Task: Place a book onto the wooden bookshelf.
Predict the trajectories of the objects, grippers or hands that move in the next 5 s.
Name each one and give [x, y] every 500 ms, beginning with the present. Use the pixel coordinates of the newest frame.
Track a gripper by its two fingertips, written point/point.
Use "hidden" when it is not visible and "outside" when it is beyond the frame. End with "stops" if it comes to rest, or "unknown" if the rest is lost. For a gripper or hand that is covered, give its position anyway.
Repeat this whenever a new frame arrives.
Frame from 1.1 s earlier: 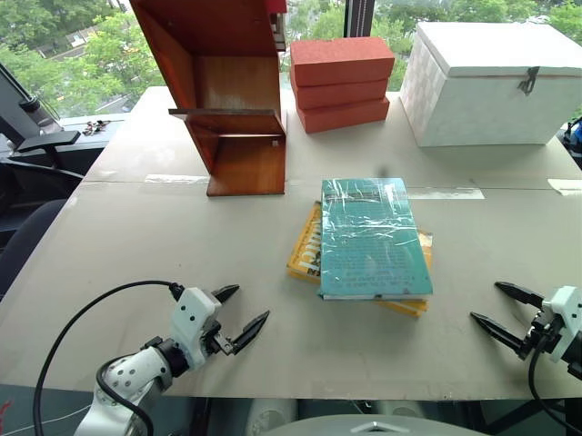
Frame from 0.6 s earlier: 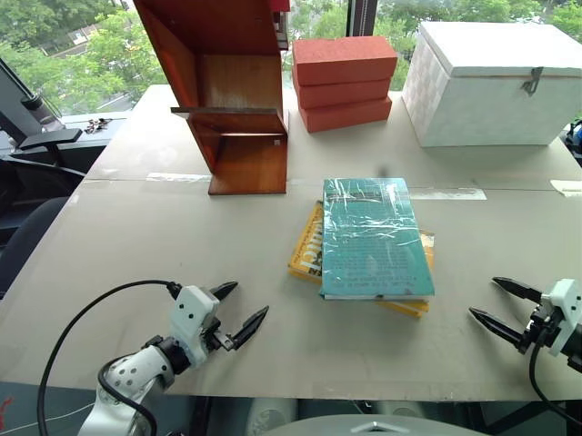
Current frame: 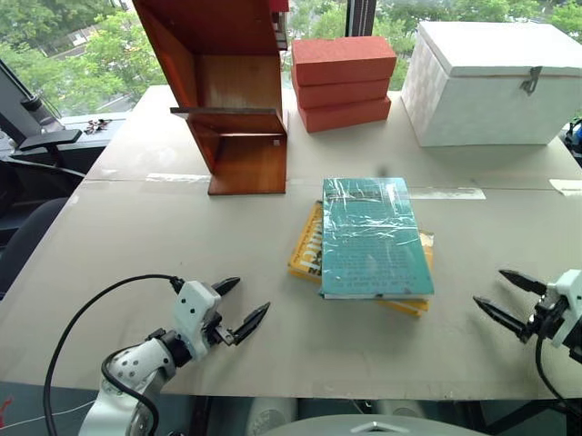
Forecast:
teal book: [371, 238] [371, 238] [344, 241] [324, 243] [315, 243] [315, 243] [318, 242] [308, 222] [365, 121] [355, 59] [293, 67]
left gripper: [240, 278]/[270, 302] [244, 240]/[262, 278] [235, 237]/[247, 280] [225, 237]/[235, 280] [225, 241]/[234, 278] [277, 255]/[270, 258] [290, 249]/[285, 257] [280, 235]/[277, 243] [313, 165]/[306, 172] [317, 84]/[311, 82] [285, 72]/[282, 65]
right gripper: [498, 271]/[473, 297] [497, 194]/[473, 206] [420, 212]/[410, 219] [375, 229]/[374, 234] [375, 229]/[372, 239] [446, 222]/[431, 261] [468, 230]/[452, 273] [469, 221]/[453, 264] [483, 165]/[468, 201] [504, 109]/[500, 133] [507, 100]/[501, 121]

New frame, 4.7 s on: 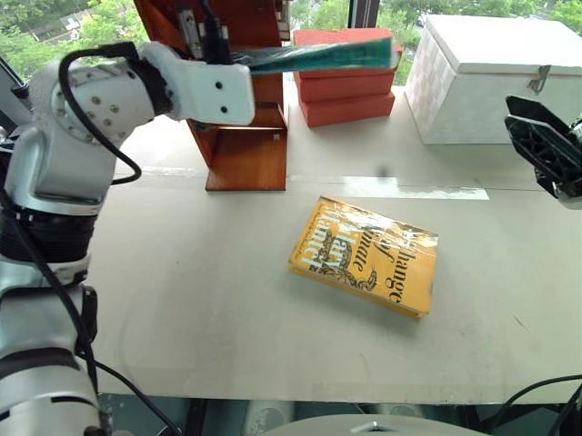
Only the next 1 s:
teal book: [309, 58] [279, 75] [248, 93]
left gripper: [301, 63]/[298, 56] [270, 80]/[268, 73] [240, 98]/[238, 90]
right gripper: [507, 97]/[506, 118] [506, 103]/[497, 124] [505, 109]/[489, 130]

